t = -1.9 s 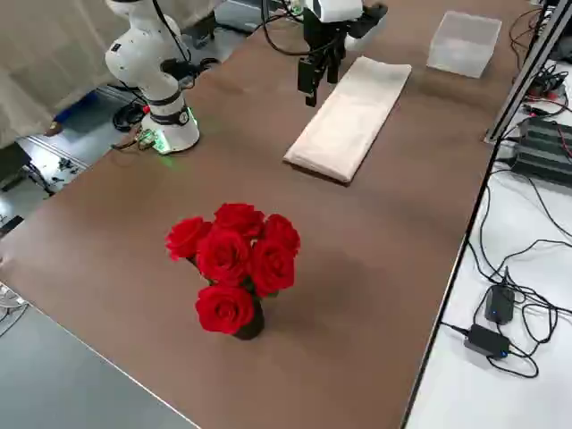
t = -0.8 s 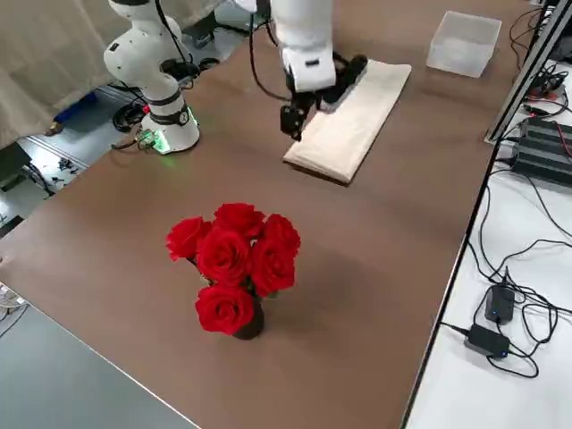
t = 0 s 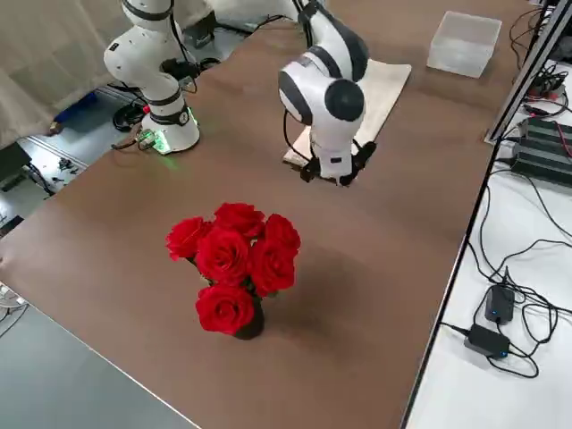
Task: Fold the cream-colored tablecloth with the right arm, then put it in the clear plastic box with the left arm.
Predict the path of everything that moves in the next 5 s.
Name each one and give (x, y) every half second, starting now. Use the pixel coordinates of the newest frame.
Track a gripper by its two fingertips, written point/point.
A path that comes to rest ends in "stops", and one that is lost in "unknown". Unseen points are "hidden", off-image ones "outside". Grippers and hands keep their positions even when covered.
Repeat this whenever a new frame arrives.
robot's right gripper: (310, 174)/(329, 150) (316, 176)/(333, 154) (316, 184)/(332, 162) (316, 185)/(331, 163) (319, 179)/(332, 157) (318, 183)/(331, 162) (323, 179)/(335, 159) (325, 177)/(333, 164) (330, 170)/(333, 164) (332, 167)/(333, 165) (335, 167)/(336, 165)

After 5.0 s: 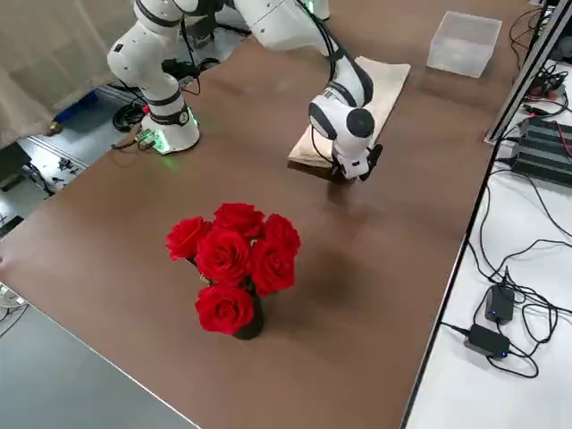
cream-colored tablecloth: (350, 117) (353, 112) (354, 107) (354, 102) (355, 97) (354, 94) (355, 88) (357, 81) (360, 78) (362, 78) (365, 80)
robot's right gripper: (335, 167)/(336, 165) (343, 154)/(344, 152) (343, 141)/(345, 139) (346, 123)/(347, 121) (344, 103)/(346, 101) (348, 87)/(350, 86) (355, 69)/(357, 67) (361, 51)/(363, 49) (369, 52)/(371, 50) (374, 48)/(375, 47) (378, 53)/(380, 52)

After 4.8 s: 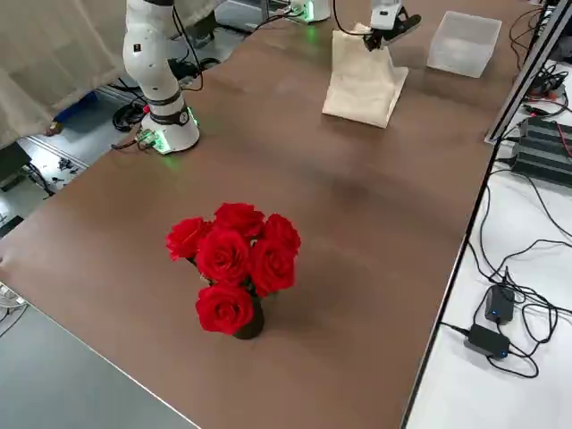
robot's right gripper: (377, 50)/(379, 49) (379, 54)/(381, 53) (377, 59)/(379, 58) (374, 65)/(376, 63) (369, 72)/(371, 71) (369, 75)/(370, 74) (369, 76)/(370, 75) (370, 70)/(371, 69) (372, 69)/(374, 68) (377, 68)/(379, 67) (378, 67)/(380, 66)

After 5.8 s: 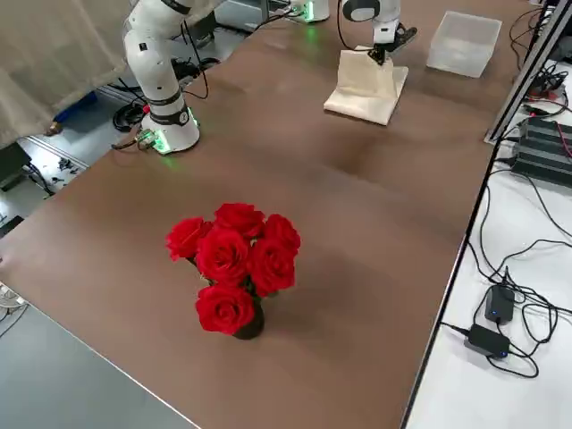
robot's left gripper: outside outside outside outside outside outside outside (395, 7)/(403, 5) (388, 33)/(396, 30) (384, 49)/(392, 46) (380, 63)/(388, 60)
robot's right gripper: (380, 64)/(384, 61) (380, 64)/(386, 59) (382, 60)/(389, 55) (384, 58)/(391, 52) (388, 51)/(396, 45) (389, 57)/(397, 51) (398, 69)/(406, 64) (399, 92)/(409, 85) (378, 143)/(391, 131) (363, 154)/(383, 133) (339, 143)/(361, 119)

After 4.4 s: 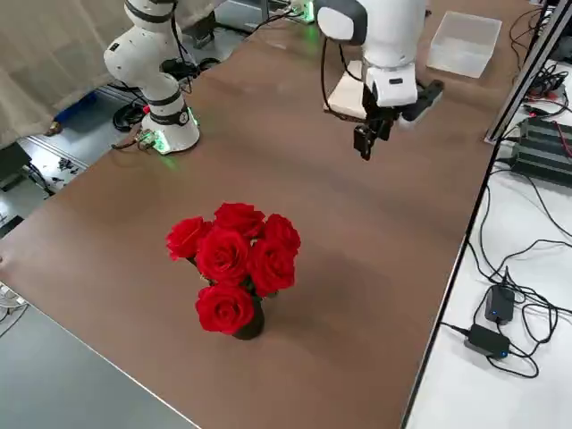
cream-colored tablecloth: (366, 92) (366, 92) (366, 92) (366, 92) (368, 88) (374, 77) (379, 66) (379, 64) (375, 69) (374, 78) (374, 78)
robot's left gripper: (385, 45)/(393, 42) (380, 61)/(388, 58) (383, 66)/(391, 64) (382, 70)/(389, 67) (385, 71)/(386, 70) (389, 62)/(390, 62) (394, 40)/(395, 40) (397, 25)/(398, 25) (382, 52)/(383, 52) (387, 62)/(390, 60) (389, 53)/(395, 50)
robot's right gripper: (365, 155)/(382, 138) (346, 146)/(368, 122) (314, 126)/(336, 101) (313, 90)/(334, 66) (313, 69)/(338, 46) (316, 64)/(343, 40) (317, 64)/(343, 41) (318, 63)/(345, 40) (310, 67)/(337, 46) (317, 81)/(340, 60) (320, 86)/(342, 66)

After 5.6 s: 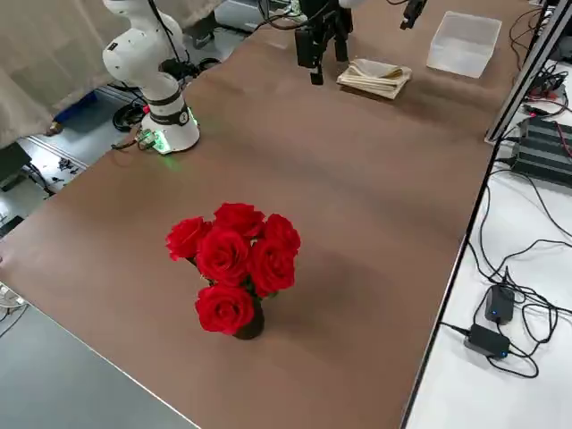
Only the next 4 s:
cream-colored tablecloth: (374, 78) (374, 78) (374, 78) (374, 78) (374, 78) (373, 80) (377, 74) (393, 54) (417, 25)
robot's left gripper: (403, 26)/(409, 25) (401, 37)/(406, 37) (394, 52)/(399, 54) (390, 60)/(394, 62) (386, 70)/(389, 71) (384, 75)/(385, 75) (387, 71)/(388, 72) (401, 45)/(402, 46) (425, 9)/(426, 10)
robot's right gripper: (319, 83)/(341, 62) (313, 77)/(333, 56) stops

